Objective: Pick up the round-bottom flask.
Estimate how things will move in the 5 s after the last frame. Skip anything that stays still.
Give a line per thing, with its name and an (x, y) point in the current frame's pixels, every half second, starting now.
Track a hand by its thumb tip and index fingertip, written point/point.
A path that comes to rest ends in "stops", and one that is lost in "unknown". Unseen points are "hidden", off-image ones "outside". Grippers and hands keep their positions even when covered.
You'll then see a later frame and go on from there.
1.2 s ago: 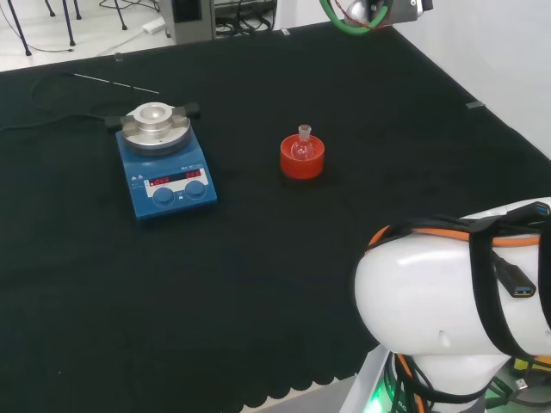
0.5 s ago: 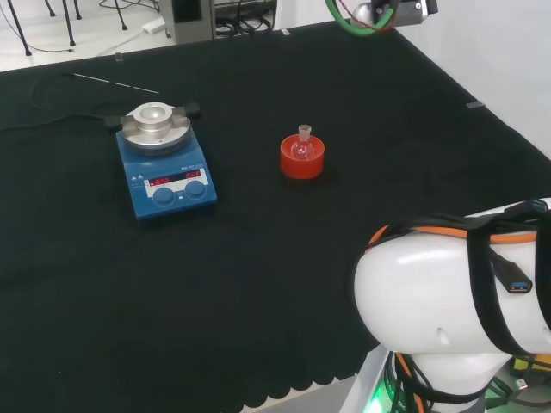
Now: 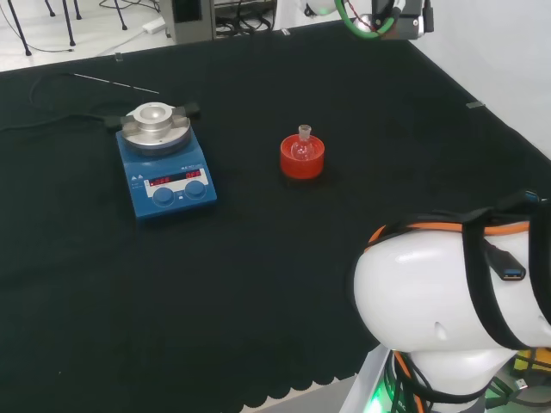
white robot hand: (307, 11)/(325, 0) (307, 36)/(324, 11) (307, 57)/(324, 21) (309, 65)/(328, 29) (312, 73)/(332, 37) (309, 86)/(330, 59) (310, 101)/(331, 77) (307, 114)/(329, 90) (303, 120)/(324, 98) (299, 127)/(320, 105) (297, 132)/(317, 110)

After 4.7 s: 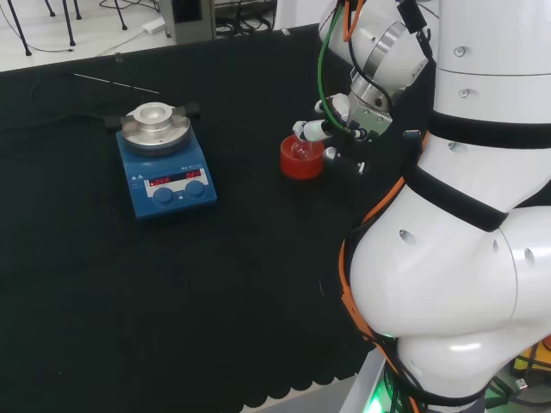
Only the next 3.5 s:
white robot hand: (297, 130)/(318, 108) (297, 133)/(317, 112) (296, 136)/(316, 115) (295, 138)/(313, 120) (294, 139)/(309, 124) (292, 140)/(304, 128) (294, 141)/(303, 129) (297, 138)/(302, 125)

